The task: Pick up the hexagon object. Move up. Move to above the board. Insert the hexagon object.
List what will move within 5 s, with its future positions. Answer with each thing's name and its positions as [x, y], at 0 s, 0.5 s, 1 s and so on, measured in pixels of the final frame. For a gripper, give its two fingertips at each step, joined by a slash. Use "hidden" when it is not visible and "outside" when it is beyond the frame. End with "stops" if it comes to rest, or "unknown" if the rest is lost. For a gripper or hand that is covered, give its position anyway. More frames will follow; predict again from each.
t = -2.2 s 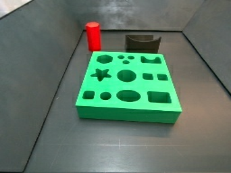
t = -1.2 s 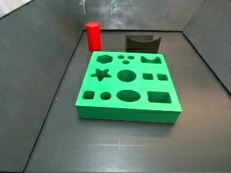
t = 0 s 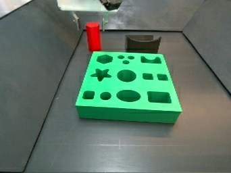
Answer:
red hexagonal peg: [93, 37] [93, 37] [92, 37] [92, 36] [90, 33] [87, 24] [79, 12] [73, 3] hidden hidden hidden
gripper: [103, 30]/[82, 30] [102, 32]/[82, 30] [97, 40]/[89, 39] [97, 39]/[89, 39] [97, 37]/[88, 37] [95, 27]/[86, 26] [85, 15]/[75, 15] outside outside outside outside

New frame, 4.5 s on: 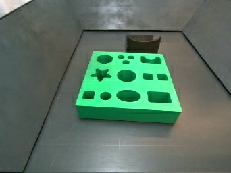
red hexagonal peg: hidden hidden hidden hidden [107, 2] [114, 10] [116, 21] [115, 29] [112, 35] [109, 39] [108, 41]
gripper: outside outside outside outside outside [127, 12]/[110, 11] [125, 25]/[110, 23] [123, 32]/[109, 30] [120, 43]/[107, 41] [116, 44]/[103, 42] [115, 47]/[103, 45]

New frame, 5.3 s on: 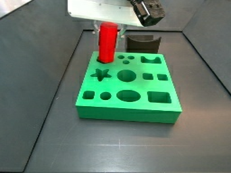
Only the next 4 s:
red hexagonal peg: [108, 43] [106, 43] [105, 43] [104, 44] [104, 44] [104, 44] [103, 45] [103, 48] [102, 49]
gripper: [115, 47]/[102, 46] [110, 48]/[98, 46] [112, 48]/[99, 47] [112, 48]/[99, 47] [111, 48]/[99, 47] [111, 48]/[99, 47] [111, 50]/[98, 49] [111, 49]/[99, 48] [108, 58]/[96, 56]

